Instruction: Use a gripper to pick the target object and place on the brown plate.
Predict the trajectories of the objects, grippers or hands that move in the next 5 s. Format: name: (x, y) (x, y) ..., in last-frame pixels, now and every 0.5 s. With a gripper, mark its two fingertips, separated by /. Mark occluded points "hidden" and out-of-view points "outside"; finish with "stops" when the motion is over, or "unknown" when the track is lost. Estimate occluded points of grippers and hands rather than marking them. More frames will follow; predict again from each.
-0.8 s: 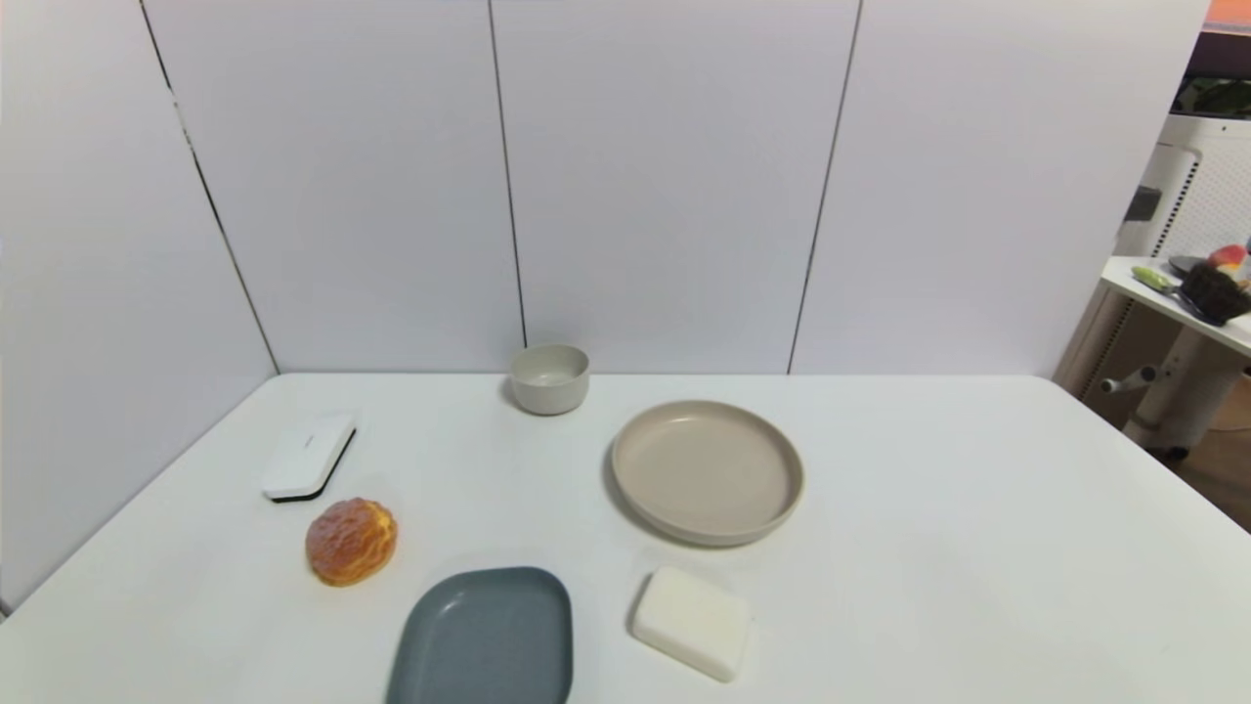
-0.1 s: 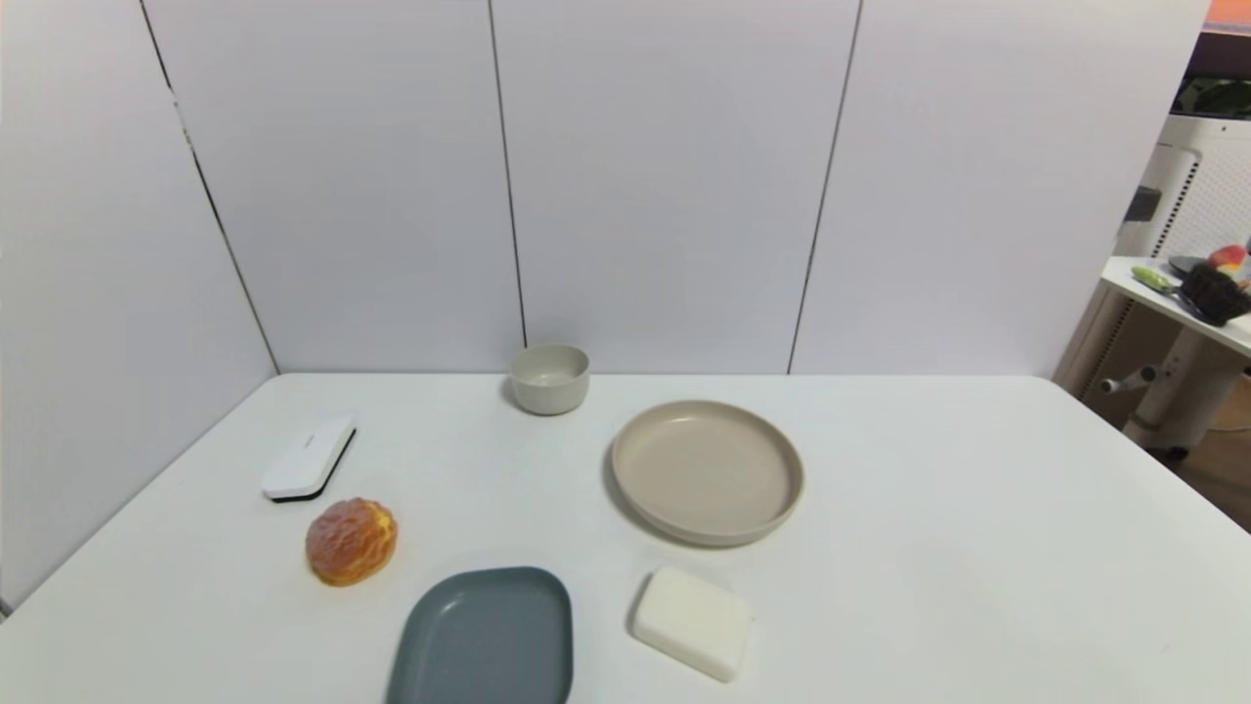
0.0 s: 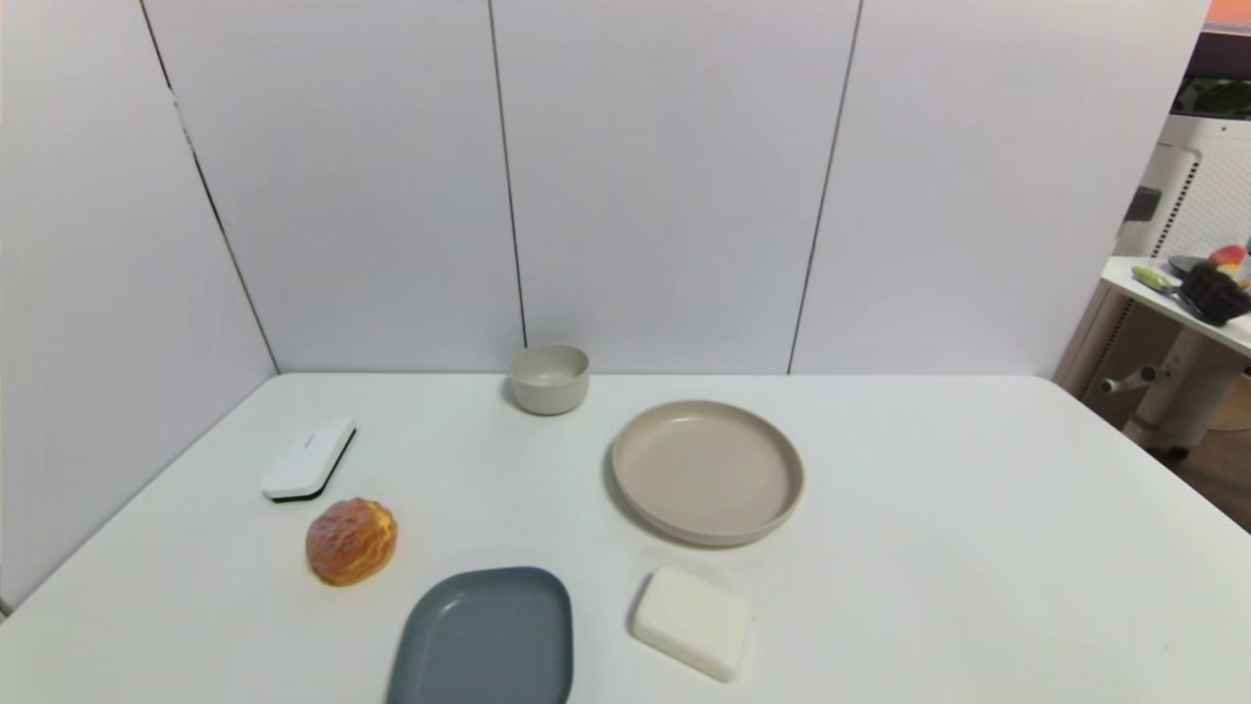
white rectangular device with black base: (311, 458) (311, 458) (311, 458) (311, 458) (311, 458) (311, 458) (313, 455) (329, 438) (459, 428) (618, 420) (699, 446)
black two-finger gripper: outside (102, 385)/(4, 405) (301, 377)/(205, 374) (352, 431)/(262, 419) (356, 447)/(268, 438) (353, 459)/(271, 452) (344, 461)/(278, 451) (360, 442)/(294, 434) (488, 438)/(425, 424) (645, 438)/(586, 416) (722, 454)/(679, 427)

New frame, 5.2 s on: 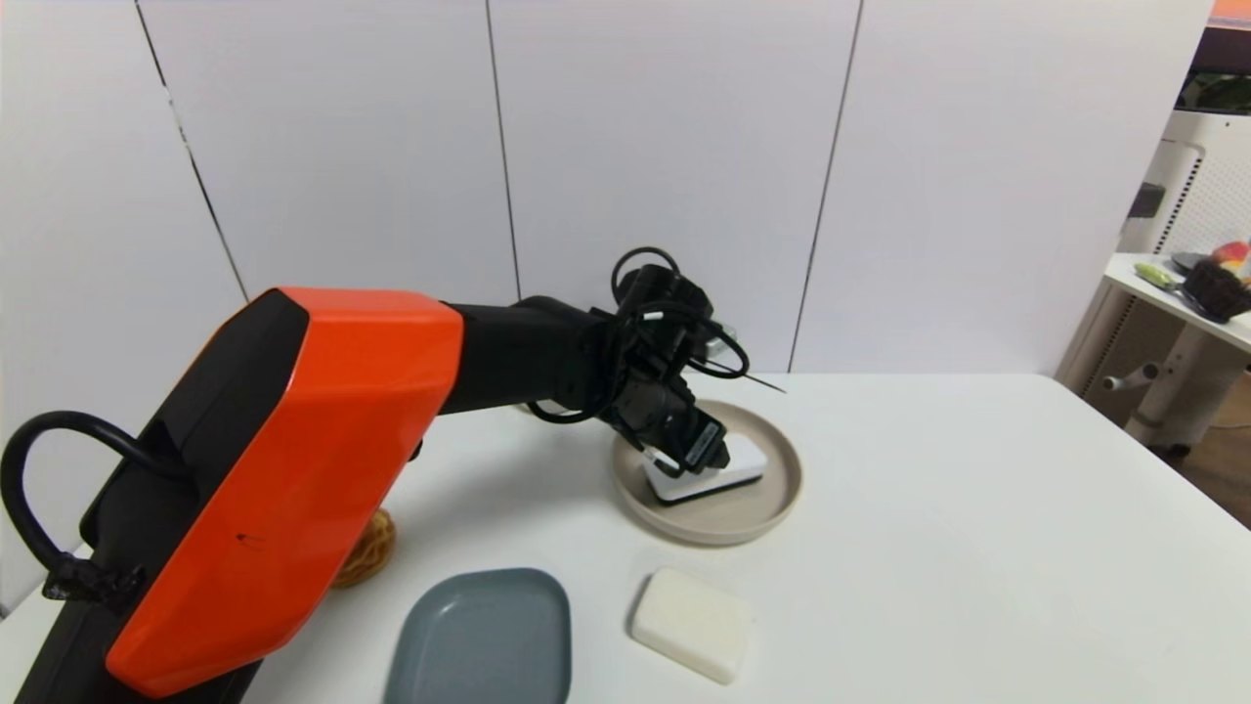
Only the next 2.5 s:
black two-finger gripper: (725, 465)/(692, 438) (720, 405)/(668, 378) (428, 547)/(339, 483) (203, 655)/(72, 594) outside outside

